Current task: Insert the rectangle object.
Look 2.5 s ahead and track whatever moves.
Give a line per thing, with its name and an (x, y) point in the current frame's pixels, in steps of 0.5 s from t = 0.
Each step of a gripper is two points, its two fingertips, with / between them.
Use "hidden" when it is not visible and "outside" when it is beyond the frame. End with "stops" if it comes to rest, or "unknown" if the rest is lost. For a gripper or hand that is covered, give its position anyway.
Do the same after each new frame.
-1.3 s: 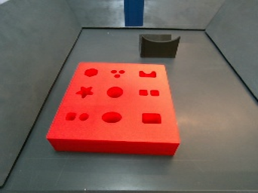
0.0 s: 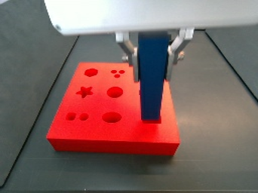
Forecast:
blue rectangular peg: (152, 77) (152, 80) (164, 89) (161, 94) (158, 100) (156, 104)
robot gripper: (137, 81)/(168, 80) (138, 85)/(166, 83) (150, 93)/(179, 91) (148, 99)/(175, 97) (145, 104)/(171, 103) (144, 108)/(167, 108)

